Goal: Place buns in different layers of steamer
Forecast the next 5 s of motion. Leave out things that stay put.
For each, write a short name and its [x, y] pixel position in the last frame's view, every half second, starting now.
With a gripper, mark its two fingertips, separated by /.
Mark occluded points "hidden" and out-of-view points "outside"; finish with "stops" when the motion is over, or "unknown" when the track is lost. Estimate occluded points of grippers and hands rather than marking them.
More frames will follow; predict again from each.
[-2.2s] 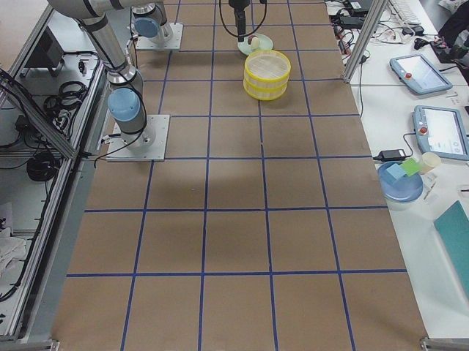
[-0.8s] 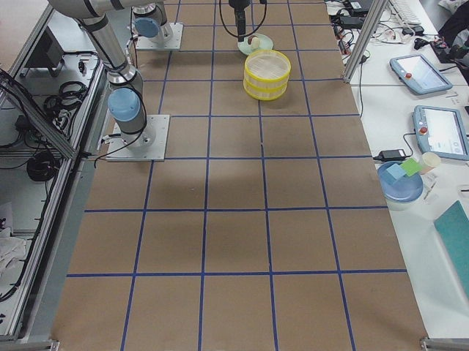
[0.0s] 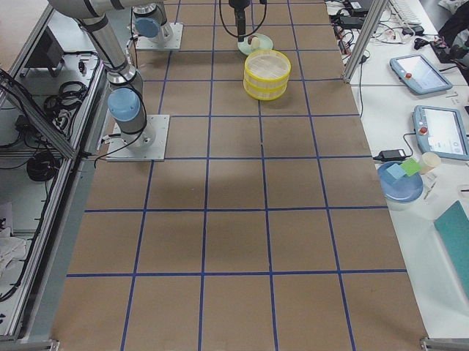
robot's left gripper: outside/[243, 1] outside/[242, 2] outside/[241, 2] outside/[242, 2] outside/[242, 2] outside/[242, 2] outside/[243, 2] [255, 2]/[255, 11] [262, 17]/[258, 25] [264, 28]/[254, 34] [262, 37]/[252, 41]
robot's right gripper: [239, 28]/[241, 42] [239, 28]/[241, 42] [239, 28]/[241, 42] [239, 28]/[241, 42] [239, 28]/[241, 42] [247, 30]/[249, 44] [259, 46]/[262, 60] [264, 67]/[266, 80] [262, 77]/[263, 87] [262, 83]/[263, 84] [267, 77]/[267, 78]

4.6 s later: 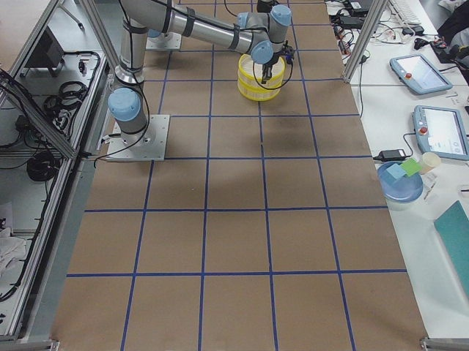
upper yellow steamer layer: [262, 69] [266, 64] [261, 68] [255, 73] [251, 77] [251, 77] [251, 77] [251, 77] [254, 75] [259, 71] [264, 68]
robot's left gripper: [263, 30]/[253, 36] [261, 38]/[251, 42] [257, 43]/[249, 46] [257, 43]/[255, 43] [267, 35]/[266, 35] [271, 45]/[271, 45] [264, 62]/[264, 63] [264, 67]/[259, 69] [268, 59]/[258, 64] [266, 52]/[257, 58] [265, 28]/[259, 36]
robot's right gripper: [263, 82]/[263, 84] [267, 76]/[267, 77] [262, 86]/[262, 87] [255, 95]/[255, 96] [253, 93]/[253, 95] [252, 94]/[253, 95] [252, 94]/[253, 95] [252, 94]/[253, 95] [254, 95]/[255, 96] [262, 91]/[262, 92] [266, 83]/[266, 84]

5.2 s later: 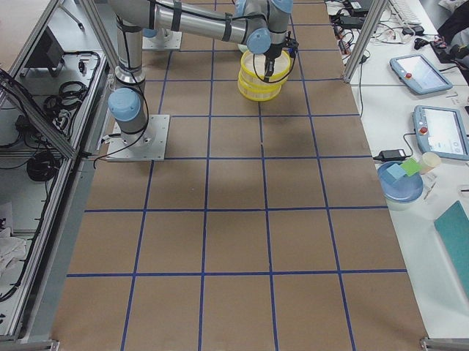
brown bun: hidden hidden hidden hidden hidden hidden hidden [262, 27] [261, 39] [260, 55] [259, 71]
robot's left gripper: [263, 23]/[259, 32] [256, 23]/[255, 32] [253, 30]/[252, 39] [252, 36]/[251, 45] [252, 38]/[251, 47] [252, 42]/[251, 46] [255, 39]/[255, 40] [260, 29]/[260, 30] [263, 40]/[263, 41] [261, 52]/[261, 53] [260, 49]/[262, 54]
robot's right gripper: [266, 80]/[266, 81] [264, 79]/[264, 80] [262, 81]/[262, 82] [262, 82]/[262, 83] [262, 83]/[262, 84] [262, 82]/[262, 84] [260, 60]/[261, 71] [244, 33]/[243, 46] [242, 27]/[243, 40] [246, 29]/[248, 43] [244, 31]/[246, 45]

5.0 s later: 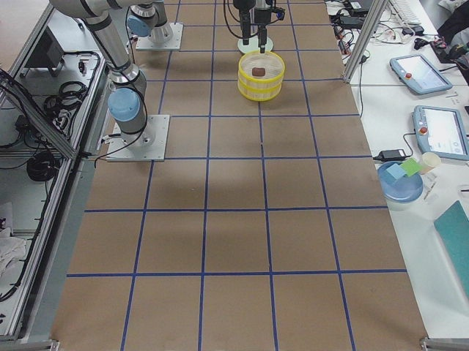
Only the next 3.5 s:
robot's left gripper: [260, 49]/[262, 54] [262, 37]/[264, 44] [261, 7]/[261, 16] outside outside outside outside outside

